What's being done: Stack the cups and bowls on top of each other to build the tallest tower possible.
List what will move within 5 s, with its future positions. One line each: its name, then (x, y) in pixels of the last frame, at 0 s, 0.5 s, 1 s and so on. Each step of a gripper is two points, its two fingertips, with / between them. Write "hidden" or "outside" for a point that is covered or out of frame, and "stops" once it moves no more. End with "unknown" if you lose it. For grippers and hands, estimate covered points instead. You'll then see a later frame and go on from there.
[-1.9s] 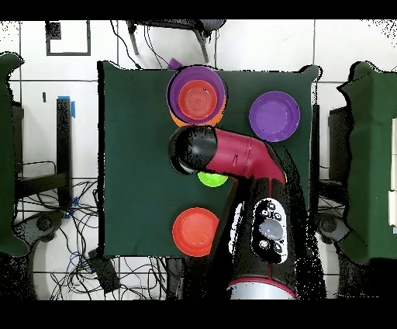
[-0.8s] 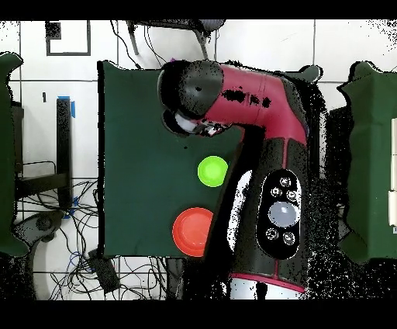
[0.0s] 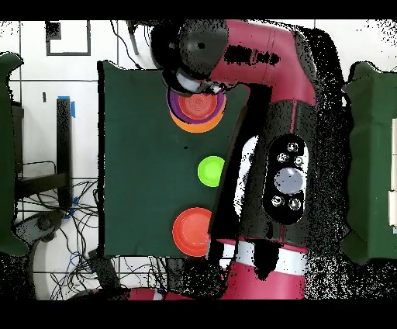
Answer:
gripper: (207, 77)/(207, 77) (208, 66)/(208, 66) (207, 71)/(207, 71) (207, 78)/(207, 78) (211, 87)/(211, 87) (223, 93)/(223, 93) (223, 99)/(223, 99) (219, 99)/(219, 99) (216, 97)/(216, 97) (214, 96)/(214, 96) (210, 95)/(210, 95)

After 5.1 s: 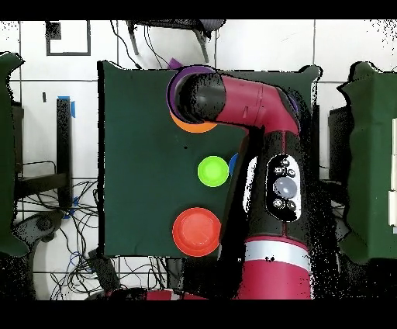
gripper: (210, 95)/(210, 95) (207, 95)/(207, 95) (207, 95)/(207, 95) (206, 98)/(206, 98) (206, 100)/(206, 100) (205, 101)/(205, 101) (202, 98)/(209, 103) (200, 96)/(211, 105) (200, 97)/(210, 106) (199, 103)/(210, 112) (202, 102)/(213, 111)

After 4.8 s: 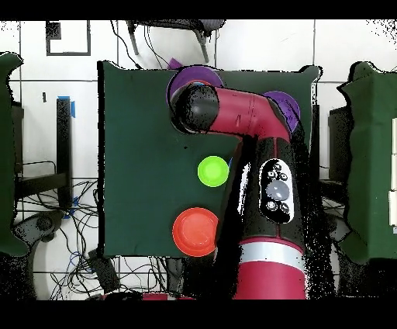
gripper: (199, 105)/(210, 114) (212, 102)/(223, 112) (227, 121)/(237, 132) (231, 141)/(240, 152) (230, 158)/(239, 167) (229, 173)/(237, 182) (225, 183)/(233, 191) (220, 193)/(228, 201) (217, 201)/(225, 208) (218, 199)/(226, 206) (220, 198)/(229, 206)

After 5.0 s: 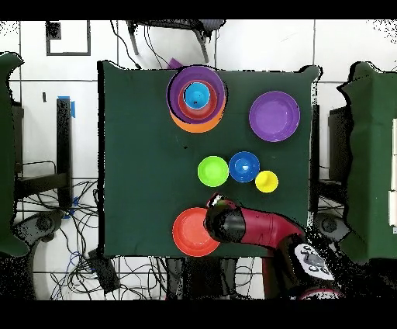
green bowl: (213, 171) (213, 171) (213, 171) (213, 171) (213, 171) (213, 171) (212, 181) (211, 180) (210, 180) (211, 174) (213, 170)
gripper: (220, 198)/(229, 206) (220, 195)/(229, 203) (220, 187)/(229, 194) (220, 183)/(229, 190) (219, 183)/(227, 190) (217, 182)/(226, 189) (215, 182)/(223, 188) (217, 182)/(223, 187) (217, 182)/(223, 187) (221, 180)/(223, 181) (223, 178)/(223, 178)

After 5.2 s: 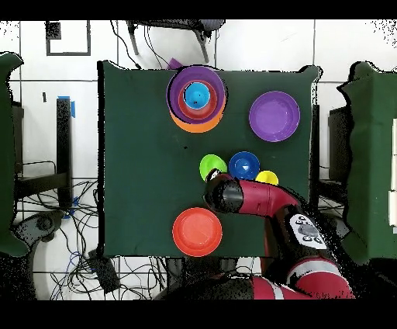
green bowl: (213, 169) (212, 169) (216, 165) (215, 163) (213, 160) (218, 144) (225, 125) (228, 110) (223, 91) (217, 74) (210, 66)
gripper: (223, 178)/(223, 178) (222, 179)/(222, 179) (225, 175)/(225, 175) (226, 174)/(226, 174) (224, 174)/(224, 174) (229, 159)/(229, 159) (240, 137)/(240, 137) (242, 125)/(242, 125) (237, 106)/(237, 106) (230, 87)/(230, 87) (221, 80)/(221, 80)

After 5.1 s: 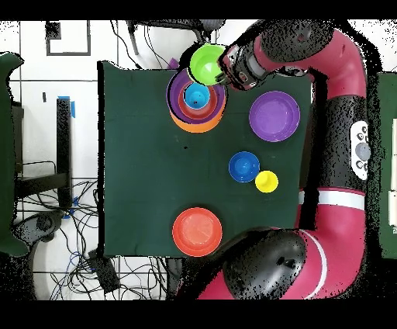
green bowl: (209, 65) (210, 61) (212, 54) (206, 60) (198, 68) (192, 76) (193, 82) (191, 81) (185, 75) (184, 72) (188, 68)
gripper: (220, 80)/(220, 80) (220, 76)/(220, 76) (223, 70)/(223, 70) (218, 76)/(218, 76) (209, 84)/(209, 84) (203, 92)/(203, 92) (205, 96)/(205, 96) (203, 96)/(203, 96) (196, 90)/(196, 90) (194, 88)/(194, 88) (198, 84)/(198, 84)

